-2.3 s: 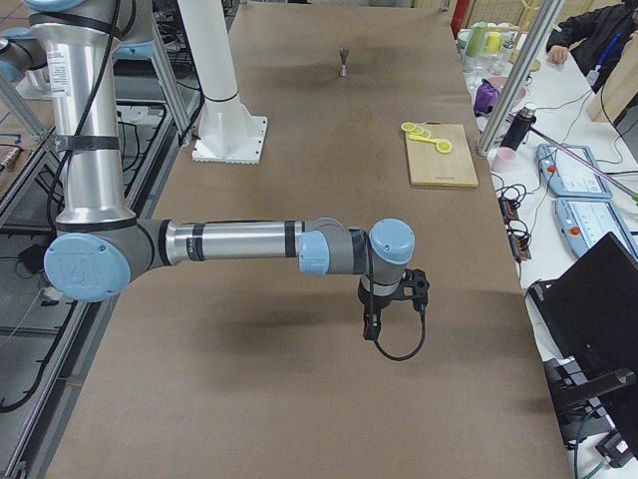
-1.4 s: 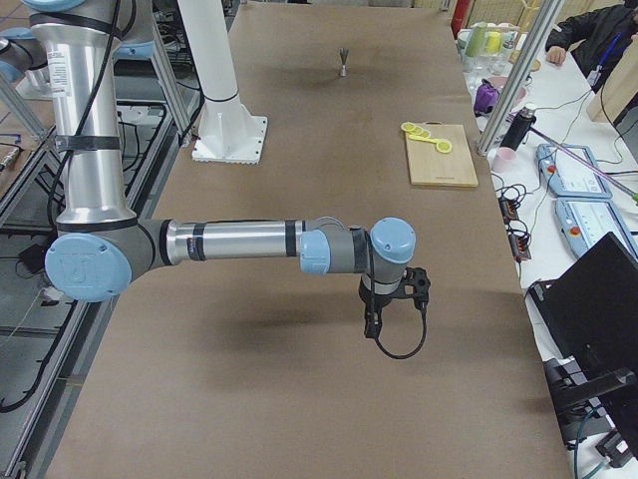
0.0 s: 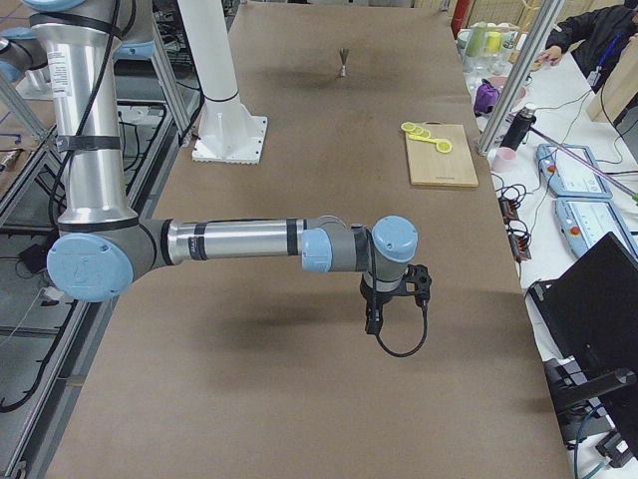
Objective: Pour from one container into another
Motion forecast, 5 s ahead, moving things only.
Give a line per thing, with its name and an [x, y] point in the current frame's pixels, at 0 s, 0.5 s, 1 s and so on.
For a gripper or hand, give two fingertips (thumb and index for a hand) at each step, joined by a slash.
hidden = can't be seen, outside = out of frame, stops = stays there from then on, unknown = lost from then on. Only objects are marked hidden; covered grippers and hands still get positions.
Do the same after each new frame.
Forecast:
hand on the left: [547, 62]/[536, 62] [548, 62]/[537, 62] [548, 63]/[537, 63] [548, 63]/[537, 63] [548, 63]/[537, 63] [554, 60]/[543, 61] [563, 56]/[554, 59] [571, 52]/[563, 57] outside outside outside
robot's left gripper: outside/[350, 7] [351, 0]/[349, 10] [347, 0]/[345, 9] outside/[343, 9] outside/[343, 9] outside/[343, 9] [346, 3]/[344, 10] [355, 4]/[352, 11] [362, 11]/[356, 17] [360, 17]/[353, 23] [357, 21]/[347, 30]
robot's right gripper: [370, 295]/[370, 329] [370, 296]/[370, 329] [372, 296]/[372, 329] [378, 288]/[379, 322] [393, 258]/[398, 291] [399, 222]/[413, 251] [395, 208]/[415, 231] [389, 205]/[411, 226] [377, 203]/[401, 222] [359, 223]/[386, 237] [355, 253]/[384, 260]

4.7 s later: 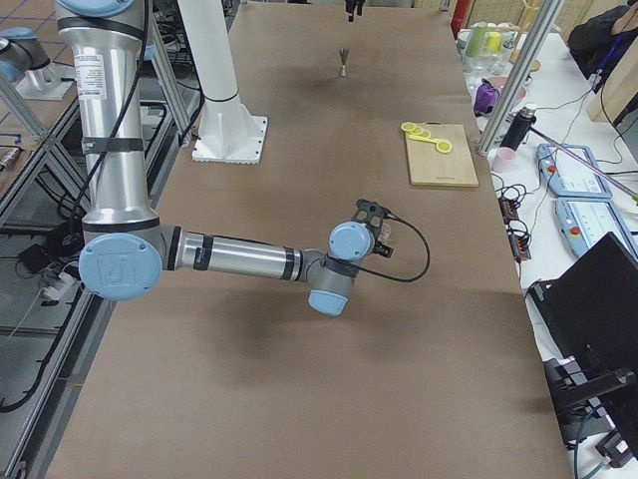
robot's left gripper: [359, 20]/[351, 26] [355, 20]/[343, 31] [341, 32]/[325, 41] [335, 39]/[318, 46] [330, 39]/[315, 45] [324, 43]/[312, 49] [317, 48]/[305, 55] [311, 50]/[300, 59] [304, 50]/[296, 60] [308, 55]/[300, 65] [316, 58]/[311, 68]
robot's right gripper: [355, 236]/[383, 248] [362, 254]/[391, 259] [373, 247]/[402, 250] [371, 241]/[398, 243] [370, 239]/[397, 241] [374, 236]/[401, 238] [372, 235]/[398, 236] [372, 235]/[395, 237] [372, 235]/[393, 237] [373, 237]/[389, 238] [380, 238]/[394, 240]

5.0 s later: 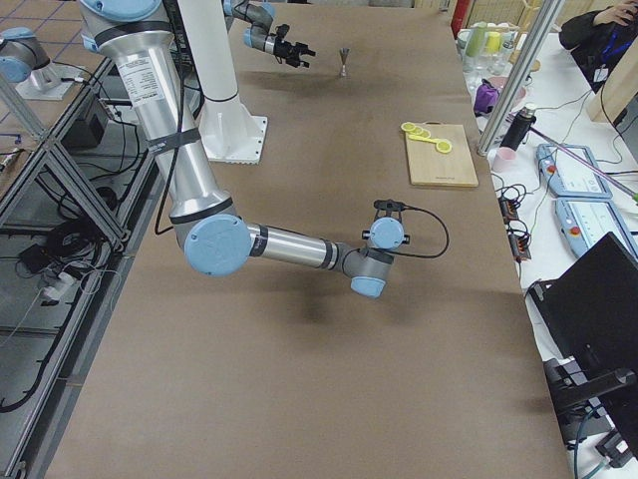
steel jigger: [343, 62] [343, 62] [343, 62] [343, 62] [343, 62] [344, 60] [346, 62] [351, 75] [362, 86] [373, 97] [377, 102]
hand on the left: [624, 22]/[633, 17] [626, 25]/[635, 19] [628, 28]/[636, 22] [629, 29]/[636, 23] [629, 29]/[636, 23] [629, 29]/[636, 22] [629, 30]/[636, 23] [630, 32]/[636, 26] [620, 29]/[628, 22] [609, 24]/[618, 16] [602, 21]/[612, 14]
robot's left gripper: [316, 58]/[310, 68] [325, 57]/[323, 68] [333, 60]/[333, 70] [343, 60]/[346, 70] [348, 59]/[352, 68] [351, 66]/[352, 68] [353, 63]/[354, 65] [359, 77]/[360, 80] [365, 98]/[366, 102] [376, 104]/[377, 108] [391, 110]/[391, 114]
robot's right gripper: [379, 238]/[393, 240] [388, 238]/[403, 240] [399, 227]/[414, 229] [406, 212]/[421, 214] [409, 195]/[424, 197] [407, 194]/[422, 196] [407, 194]/[422, 197] [408, 183]/[423, 185] [401, 155]/[416, 157] [393, 135]/[409, 137] [384, 124]/[399, 125]

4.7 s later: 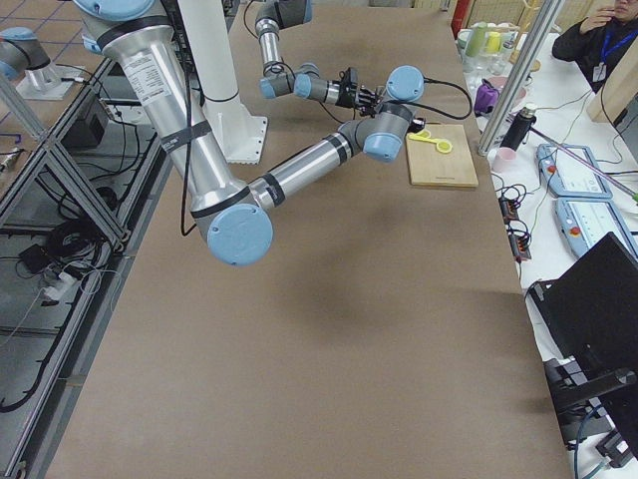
small clear glass cup: hidden hidden hidden [392, 106] [389, 102] [387, 98] [383, 97] [377, 99] stops
steel jigger: [378, 101] [376, 102] [375, 103] [374, 105] [364, 107] [353, 110] [350, 111] [355, 110] [360, 110] stops
hand on the left: [604, 22]/[614, 14] [601, 21]/[611, 14] [599, 20]/[608, 14] [596, 19]/[605, 14] [593, 17]/[602, 12] [590, 15]/[599, 9] [591, 12]/[600, 7] [598, 8]/[607, 4] [604, 4]/[613, 1] [610, 5]/[620, 0] [612, 6]/[623, 0]
robot's left gripper: [386, 106]/[386, 110] [391, 110]/[391, 114] [392, 107]/[391, 111] [385, 108]/[384, 112] [375, 110]/[374, 114] [359, 117]/[357, 120] [363, 118]/[361, 122] [372, 117]/[371, 120] stops
robot's right gripper: [389, 130]/[404, 132] [383, 120]/[398, 121] [381, 114]/[397, 114] [384, 110]/[399, 110] [386, 105]/[400, 105] [379, 102]/[393, 102] [377, 103]/[390, 103] [368, 106]/[382, 106] [362, 106]/[376, 106] stops

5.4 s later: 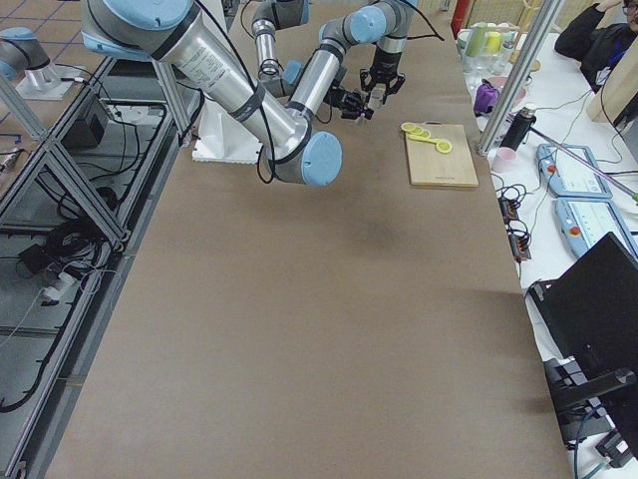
small clear glass cup: [377, 98] [377, 98] [377, 98] [376, 97] [373, 97] [370, 98] [369, 98] [370, 98] [372, 98] [380, 97] [391, 97]
hand on the left: [611, 6]/[622, 0] [611, 6]/[622, 0] [611, 6]/[621, 0] [611, 6]/[621, 0] [611, 6]/[621, 0] [611, 6]/[621, 0] [611, 6]/[621, 0] [611, 6]/[621, 0] [611, 6]/[621, 0] [606, 13]/[616, 9] [600, 23]/[609, 22]
robot's right gripper: [368, 103]/[382, 105] [369, 106]/[383, 108] [368, 104]/[382, 105] [368, 103]/[381, 104] [365, 104]/[378, 105] [360, 104]/[373, 106] [361, 104]/[374, 106] [360, 104]/[373, 106] [363, 102]/[376, 104] [370, 101]/[383, 102] [383, 100]/[397, 100]

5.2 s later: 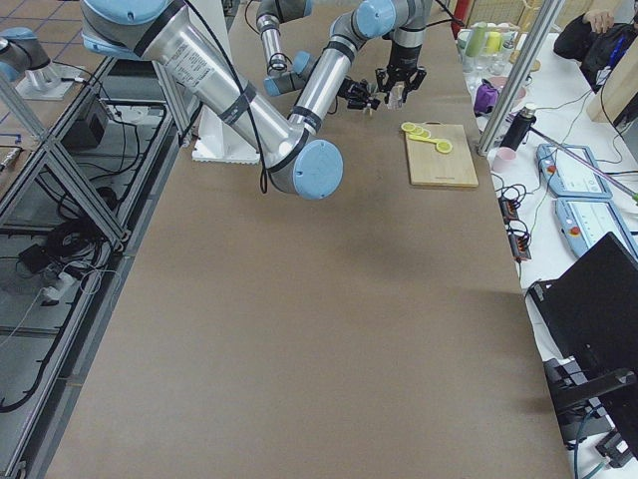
small clear glass cup: [396, 97] [398, 115] [400, 134] [389, 158] [380, 179] hidden hidden hidden hidden hidden hidden
steel jigger: [370, 100] [365, 82] [360, 65] [360, 55] [360, 46] [360, 45] [360, 45] [358, 48] [356, 52] [353, 56] [350, 59]
hand on the left: [597, 28]/[606, 28] [612, 31]/[622, 28] [625, 34]/[636, 29] [624, 32]/[635, 25] stops
robot's left gripper: [380, 106]/[378, 109] [377, 91]/[374, 94] [369, 72]/[367, 76] [363, 56]/[362, 59] [368, 51]/[367, 54] [368, 50]/[367, 53] [367, 49]/[367, 51] [365, 51]/[366, 54] [362, 56]/[363, 58] [360, 59]/[361, 61] [357, 60]/[358, 64]
robot's right gripper: [387, 104]/[402, 103] [395, 118]/[410, 116] [393, 138]/[408, 136] [381, 158]/[397, 157] [368, 184]/[384, 181] [363, 199]/[379, 198] [354, 198]/[369, 199] [347, 204]/[361, 205] [343, 208]/[357, 210] [340, 210]/[354, 212] [339, 211]/[352, 212]

